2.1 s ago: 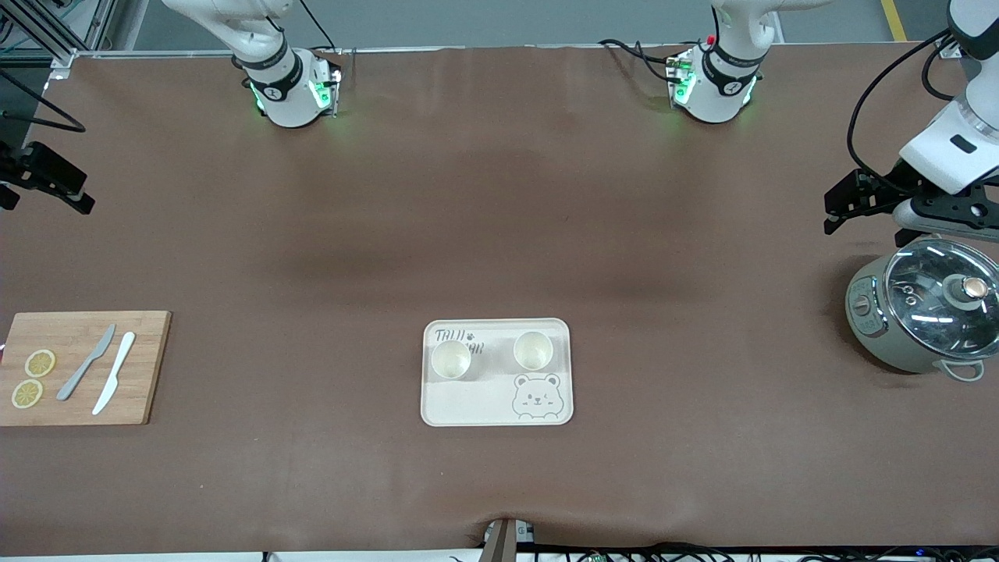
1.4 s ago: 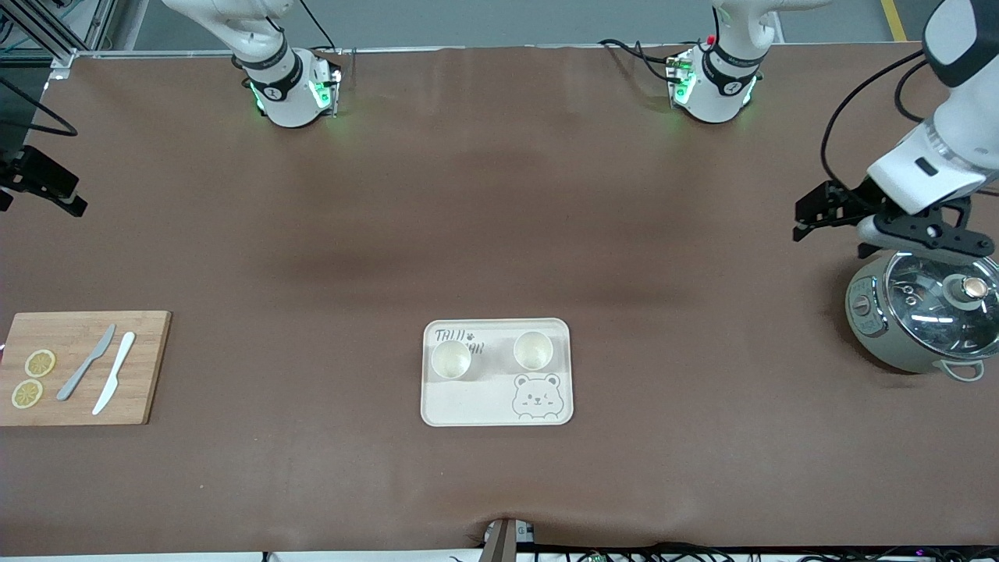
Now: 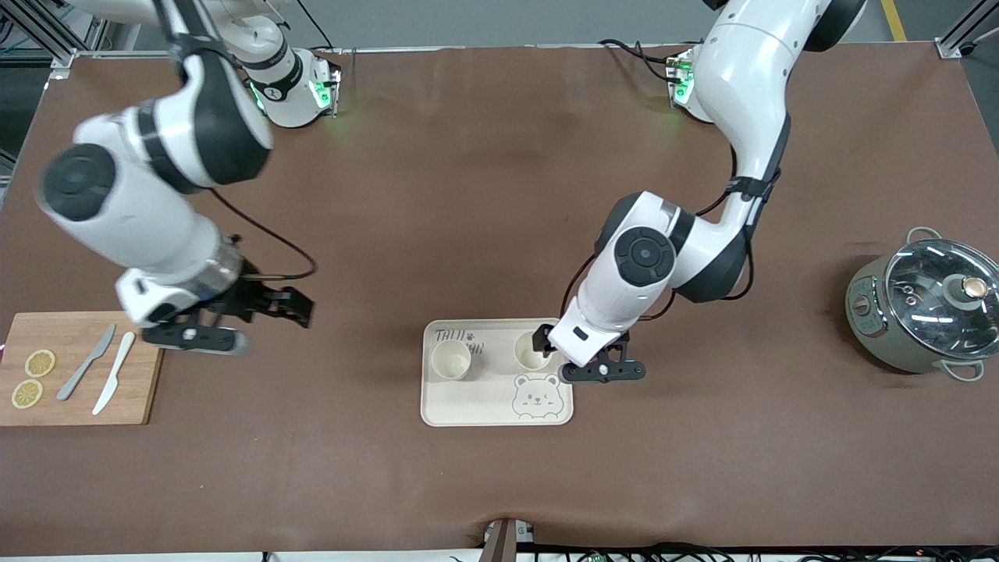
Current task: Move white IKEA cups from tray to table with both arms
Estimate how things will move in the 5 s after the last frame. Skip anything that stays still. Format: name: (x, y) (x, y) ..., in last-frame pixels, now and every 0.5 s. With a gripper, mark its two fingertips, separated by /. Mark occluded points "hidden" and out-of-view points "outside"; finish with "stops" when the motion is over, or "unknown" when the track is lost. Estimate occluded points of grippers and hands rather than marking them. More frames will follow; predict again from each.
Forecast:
white cup: (532, 350) (532, 350) (532, 350) (532, 350) (532, 350) (534, 348) (595, 328) (656, 307) (711, 274) (725, 261) (714, 268)
robot's left gripper: (545, 352)/(593, 351) (539, 361)/(584, 360) (528, 357)/(572, 357) (523, 351)/(565, 351) (530, 352)/(559, 351) (543, 351)/(545, 351) (576, 345)/(577, 345) (655, 324)/(657, 324) (730, 276)/(732, 276) (739, 269)/(740, 269) (722, 276)/(723, 276)
robot's right gripper: (252, 317)/(305, 322) (351, 321)/(400, 327) (375, 328)/(422, 333) (396, 336)/(441, 339) (396, 345)/(440, 347) (406, 351)/(449, 352) (415, 353)/(457, 353) (416, 354)/(458, 354) (417, 355)/(458, 355) (428, 357)/(449, 357) (438, 357)/(440, 357)

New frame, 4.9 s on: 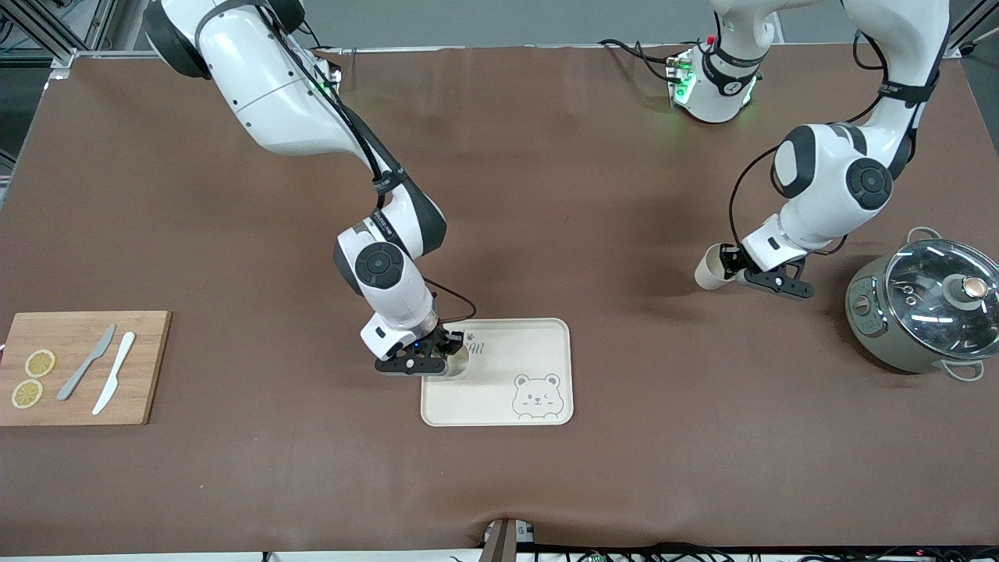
white cup: (450, 357) (439, 353) (395, 353) (287, 352) (217, 357) (211, 364) (219, 369) (227, 373) stops
robot's left gripper: (726, 276)/(727, 276) (717, 278)/(718, 278) (715, 282)/(717, 283) (713, 286)/(715, 287) (708, 286)/(721, 291) (714, 270)/(754, 285) (734, 273)/(779, 287) (765, 267)/(822, 272) (807, 254)/(871, 259) (806, 253)/(870, 259) (813, 249)/(880, 256)
robot's right gripper: (433, 357)/(445, 357) (438, 358)/(440, 358) (390, 359)/(392, 359) (264, 359)/(265, 359) (188, 365)/(190, 365) (191, 379)/(192, 378) (203, 382)/(204, 381) (217, 384)/(218, 384) (218, 385)/(219, 384) (211, 389)/(225, 380) (188, 398)/(226, 374)

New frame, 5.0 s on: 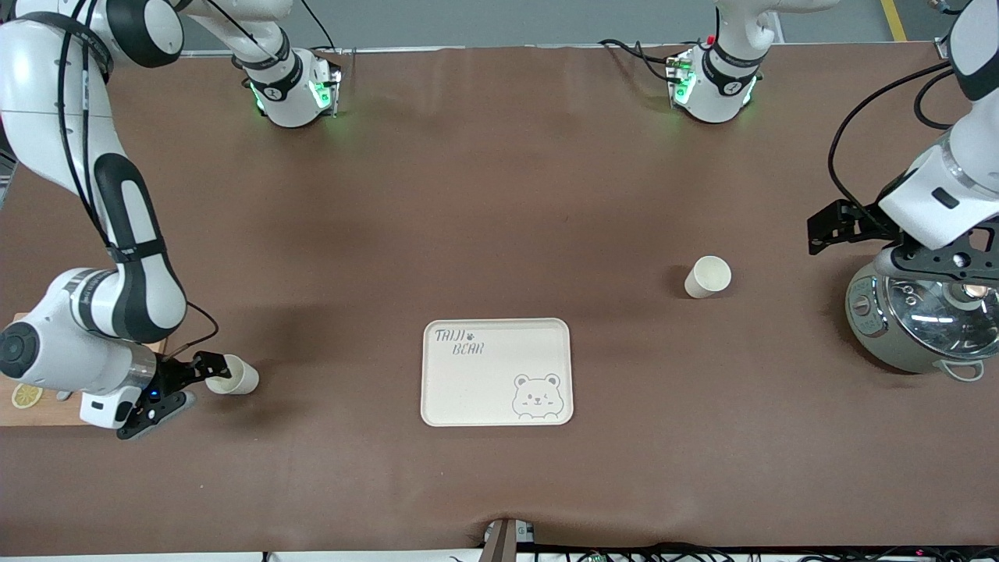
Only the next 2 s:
robot's left gripper: (813, 249)/(880, 256) (820, 247)/(887, 254) (823, 247)/(890, 255) (822, 248)/(889, 256) (834, 249)/(900, 261)
robot's right gripper: (188, 398)/(226, 374) (156, 375)/(195, 348) (91, 311)/(142, 293) (84, 254)/(140, 250) (80, 211)/(139, 209)

